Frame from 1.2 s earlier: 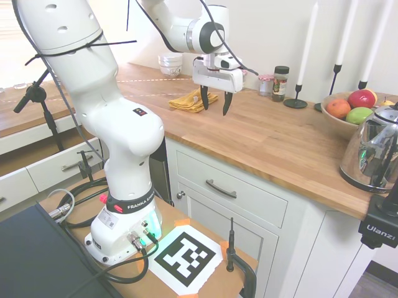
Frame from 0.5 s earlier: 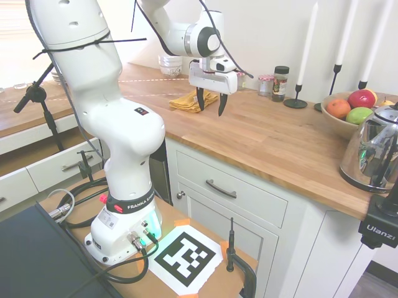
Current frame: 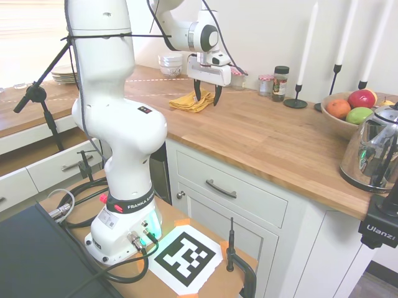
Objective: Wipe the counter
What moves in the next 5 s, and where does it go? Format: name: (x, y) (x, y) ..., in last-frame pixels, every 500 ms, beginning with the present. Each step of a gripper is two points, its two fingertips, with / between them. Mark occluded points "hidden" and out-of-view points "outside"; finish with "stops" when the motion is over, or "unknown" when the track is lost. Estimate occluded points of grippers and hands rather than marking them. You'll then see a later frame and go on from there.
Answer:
yellow cloth: (193, 101) (193, 101) (193, 101) (193, 101) (194, 101) (194, 102) (196, 102) (198, 102) (215, 106) (241, 114) (265, 122)
gripper: (215, 102)/(200, 98) (207, 94)/(193, 90) (204, 95)/(191, 92) (203, 101)/(190, 97) (204, 101)/(191, 98) (202, 101)/(192, 99) (201, 101)/(195, 99) (199, 101)/(198, 100) (214, 104)/(212, 104) (241, 111)/(239, 111) (268, 121)/(266, 120)

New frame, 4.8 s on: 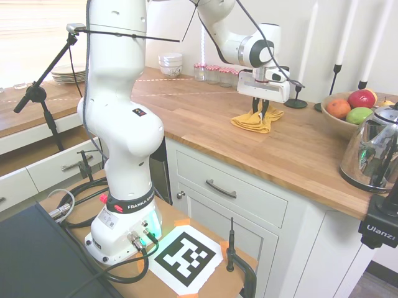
yellow cloth: (257, 119) (277, 127) (284, 130) (273, 127) (241, 117) (211, 108) (197, 103) (184, 99) stops
gripper: (257, 117)/(255, 116) (278, 125)/(276, 124) (286, 128)/(284, 127) (281, 126)/(279, 125) (243, 115)/(241, 115) (210, 107)/(209, 106) (193, 100)/(192, 100) (186, 97)/(185, 97) (185, 97)/(183, 97) (185, 97)/(182, 96) (188, 95)/(179, 94)

